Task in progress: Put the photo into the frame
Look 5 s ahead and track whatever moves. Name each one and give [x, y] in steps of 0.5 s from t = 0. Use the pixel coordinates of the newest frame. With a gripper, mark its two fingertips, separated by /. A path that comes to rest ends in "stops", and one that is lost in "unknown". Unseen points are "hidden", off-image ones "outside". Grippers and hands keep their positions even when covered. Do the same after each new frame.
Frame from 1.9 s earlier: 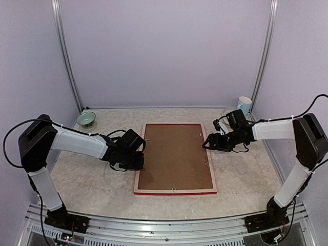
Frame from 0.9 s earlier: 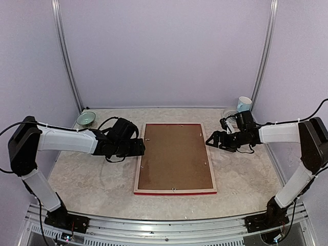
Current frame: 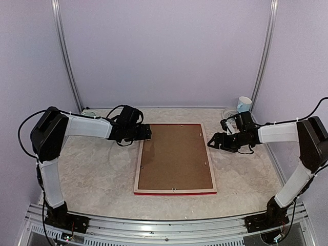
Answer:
robot's left gripper: [135, 135]/[150, 133] [136, 138]/[149, 138] [138, 140]/[148, 140] [139, 139]/[148, 139] [139, 138]/[147, 138] [139, 138]/[148, 138] [137, 136]/[146, 135] stops
robot's right gripper: [209, 144]/[221, 147] [208, 147]/[219, 150] [207, 147]/[218, 150] [207, 148]/[218, 151] stops

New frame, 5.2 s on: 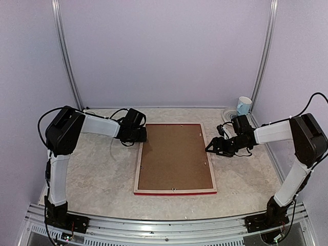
robot's left gripper: [138, 137]/[145, 137] [139, 137]/[145, 137] [141, 137]/[146, 137] [142, 137]/[145, 137] [138, 138]/[147, 137] [141, 138]/[147, 138] [142, 138]/[147, 137] [142, 137]/[147, 137] [139, 133]/[149, 132] [136, 134]/[152, 132] [125, 138]/[143, 134]
robot's right gripper: [206, 150]/[216, 153] [206, 150]/[216, 153] [206, 150]/[216, 153] [206, 150]/[216, 153] [206, 150]/[216, 153] [206, 150]/[216, 153] [206, 150]/[216, 153] [206, 150]/[216, 153] [206, 150]/[216, 154] [210, 142]/[221, 144] [207, 131]/[219, 133]

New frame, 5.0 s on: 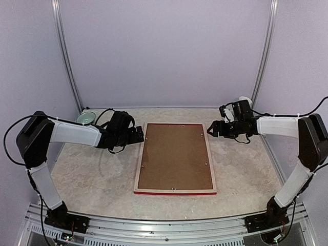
red-edged wooden picture frame: [175, 158] [175, 158] [175, 158] [175, 158] [177, 159] [180, 163] [182, 167] stops
robot's left gripper: [125, 138]/[143, 134] [132, 142]/[148, 140] [138, 147]/[151, 145] [139, 151]/[150, 150] [141, 152]/[148, 152] [143, 157]/[148, 156] [145, 162]/[149, 162] [145, 163]/[151, 162] stops
robot's right gripper: [208, 132]/[220, 133] [202, 128]/[214, 129] [201, 131]/[212, 132] [200, 133]/[211, 133] [201, 131]/[211, 132] [201, 136]/[211, 136] [203, 136]/[213, 137] [206, 137]/[215, 138] [207, 140]/[214, 140] stops

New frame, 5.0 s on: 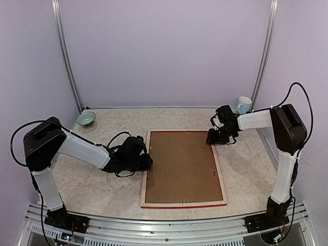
robot's left gripper: [145, 163]/[152, 162] [145, 163]/[152, 162] [145, 163]/[152, 162] [145, 163]/[152, 162] [145, 163]/[152, 162] [145, 163]/[152, 162] [145, 163]/[152, 162] [145, 163]/[152, 162] [145, 163]/[153, 162] [142, 163]/[157, 161] [141, 164]/[159, 161]
robot's right gripper: [207, 142]/[213, 142] [208, 141]/[214, 141] [209, 142]/[215, 142] [209, 142]/[214, 142] [208, 141]/[212, 141] [206, 140]/[211, 141] [206, 139]/[210, 139] [205, 139]/[210, 139] [205, 131]/[214, 132] [213, 147]/[223, 147] [216, 162]/[224, 162]

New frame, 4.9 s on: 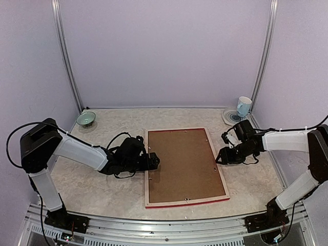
robot's left gripper: [141, 164]/[159, 161] [141, 164]/[159, 161] [141, 164]/[159, 161] [141, 164]/[159, 161] [141, 164]/[159, 161] [142, 164]/[160, 161] [142, 164]/[160, 161] [142, 164]/[160, 161] [142, 164]/[160, 161] [140, 164]/[159, 161] [125, 157]/[143, 152]
robot's right gripper: [216, 161]/[225, 161] [215, 165]/[223, 164] [214, 167]/[221, 166] [213, 168]/[220, 167] [215, 167]/[220, 166] [216, 167]/[220, 166] [214, 166]/[221, 165] [214, 168]/[220, 166] [215, 166]/[219, 166] [213, 167]/[220, 166] [210, 168]/[217, 167]

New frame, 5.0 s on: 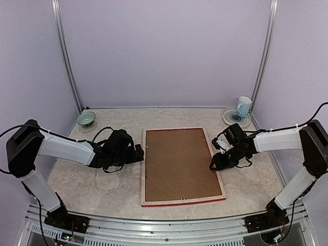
robot's left gripper: [125, 157]/[143, 153] [121, 160]/[138, 156] [124, 156]/[141, 152] [130, 146]/[147, 143] [133, 146]/[148, 145] [137, 145]/[147, 145] [140, 145]/[145, 145] [139, 145]/[146, 144] [132, 132]/[149, 130] [131, 153]/[152, 156] [135, 174]/[157, 182]
robot's right gripper: [210, 168]/[217, 167] [209, 168]/[215, 167] [208, 169]/[214, 168] [208, 169]/[214, 168] [208, 169]/[214, 168] [208, 170]/[214, 169] [207, 169]/[214, 168] [207, 170]/[214, 169] [204, 156]/[219, 153] [205, 123]/[222, 121] [197, 118]/[213, 116]

